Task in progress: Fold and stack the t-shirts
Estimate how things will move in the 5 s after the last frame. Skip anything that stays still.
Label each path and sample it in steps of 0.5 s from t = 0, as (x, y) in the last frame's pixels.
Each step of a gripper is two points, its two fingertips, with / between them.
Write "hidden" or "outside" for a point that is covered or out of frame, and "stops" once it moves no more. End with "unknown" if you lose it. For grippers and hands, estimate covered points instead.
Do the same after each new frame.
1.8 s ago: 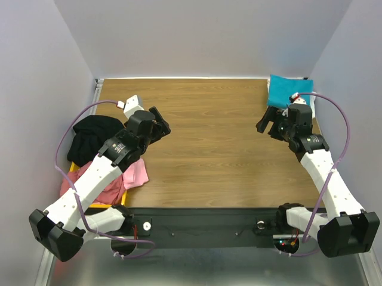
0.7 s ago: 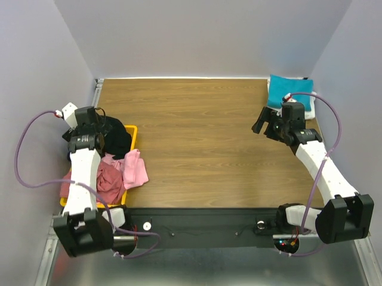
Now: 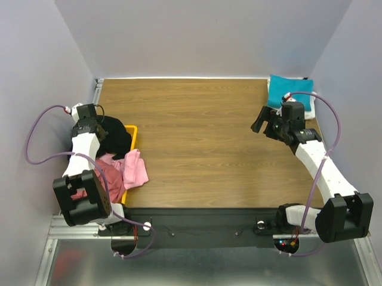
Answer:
black t-shirt: (100, 139) (110, 116) (162, 114) (203, 114) (198, 132) (194, 140) (194, 140) (194, 139) (193, 135) (227, 129) (236, 134)
robot's left gripper: (97, 139)/(97, 139) (104, 64)/(104, 64) (176, 28)/(176, 28) (230, 17)/(230, 17) (220, 74)/(233, 69) (168, 131)/(187, 127) (165, 148)/(185, 146) (172, 159)/(185, 159) (180, 153)/(180, 153) (189, 98)/(189, 98) (165, 110)/(183, 110)
robot's right gripper: (252, 126)/(271, 132) (252, 126)/(270, 132) (252, 125)/(270, 131) (253, 125)/(271, 131) (262, 123)/(281, 130) (241, 144)/(258, 147) (237, 145)/(252, 148) (238, 147)/(238, 147) (255, 118)/(255, 118) (299, 97)/(299, 97) (280, 124)/(280, 124)

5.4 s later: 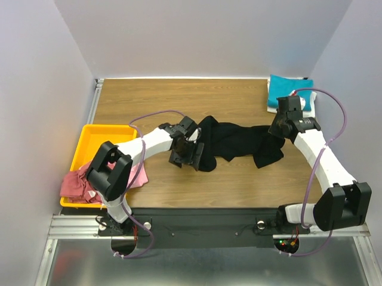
black t-shirt: (236, 142) (236, 142) (236, 142) (236, 142) (226, 128) (225, 124) (222, 136) (217, 150) stops
robot's left gripper: (181, 166)/(198, 169) (186, 161)/(202, 163) (187, 162)/(199, 163) (194, 161)/(194, 161) (163, 104)/(163, 104) (133, 95)/(133, 95) (142, 96)/(156, 90) (165, 158)/(181, 157) (164, 177)/(178, 174) (172, 176)/(173, 175) (182, 139)/(184, 139)
robot's right gripper: (274, 131)/(274, 131) (271, 133)/(271, 133) (271, 133)/(271, 133) (271, 132)/(271, 132) (288, 111)/(288, 111) (337, 92)/(337, 92) (287, 125)/(287, 125) (283, 130)/(283, 130) (278, 133)/(278, 133) stops

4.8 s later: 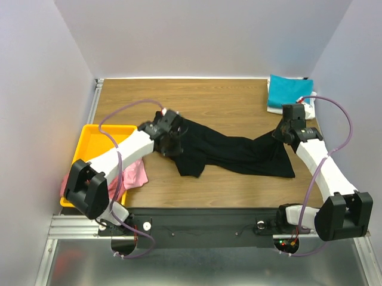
robot's left gripper: (177, 154)/(177, 154) (174, 146)/(188, 146) (168, 158)/(179, 156) (175, 155)/(181, 153) (177, 152)/(177, 152) (146, 130)/(146, 130) (146, 131)/(146, 131) (148, 138)/(148, 138) (149, 138)/(149, 138) (148, 138)/(148, 138) (143, 138)/(143, 138)
robot's right gripper: (279, 133)/(279, 133) (281, 133)/(281, 133) (280, 133)/(280, 133) (280, 133)/(280, 133) (280, 132)/(280, 132) (277, 135)/(277, 135) (266, 141)/(286, 149) (268, 152)/(286, 161) (272, 150)/(291, 157) (277, 155)/(281, 156) (276, 148)/(276, 148)

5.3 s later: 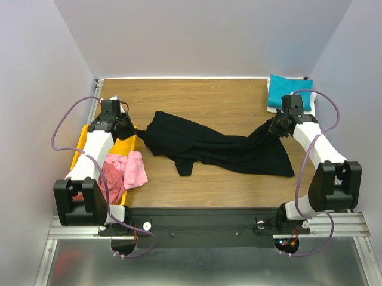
robot's right gripper: (272, 132)/(272, 132) (272, 143)/(281, 148) (274, 148)/(284, 154) (275, 147)/(280, 150) (275, 143)/(282, 147) (277, 134)/(283, 138) (276, 139)/(281, 143) (276, 142)/(281, 145) (278, 144)/(278, 144) (278, 142)/(280, 143) (277, 147)/(279, 148)

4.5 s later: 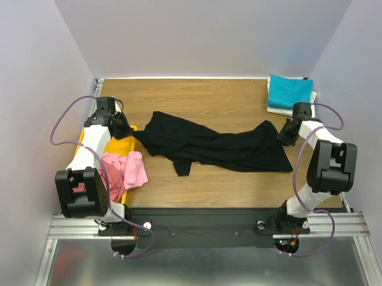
black t-shirt: (214, 145) (214, 145) (214, 144) (216, 140) (224, 129) (228, 129) (226, 140) (225, 135) (230, 66) (211, 126) (192, 186)
robot's left gripper: (131, 134)/(131, 134) (132, 134)/(132, 134) (132, 134)/(132, 134) (136, 110)/(136, 110) (143, 83)/(143, 83) (126, 60)/(126, 60) (110, 46)/(110, 46) (146, 19)/(146, 19) outside (100, 3)/(100, 3) (48, 15)/(48, 15)
robot's right gripper: (278, 142)/(280, 143) (277, 147)/(279, 148) (280, 141)/(280, 141) (294, 113)/(294, 113) (310, 85)/(310, 85) (375, 65)/(375, 65) outside (313, 65)/(313, 65) (328, 42)/(328, 42) outside outside

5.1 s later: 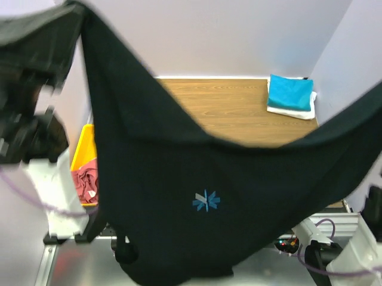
black t-shirt: (202, 174) (212, 158) (220, 153) (220, 155) (220, 156) stops
robot's left gripper: outside (165, 47)/(165, 47) (174, 78)/(174, 78) (171, 100)/(171, 100) (170, 102)/(170, 102) (169, 96)/(169, 96) (168, 110)/(168, 110) (165, 116)/(165, 116) (154, 123)/(163, 110) (169, 117)/(181, 107) (171, 126)/(182, 116)
robot's right gripper: outside (301, 102)/(301, 102) (284, 113)/(284, 113) (289, 113)/(289, 113) (297, 114)/(297, 114) (306, 111)/(306, 111) (304, 120)/(304, 120) (306, 124)/(306, 124) (288, 110)/(302, 116) (210, 133)/(219, 133) (197, 140)/(204, 139)

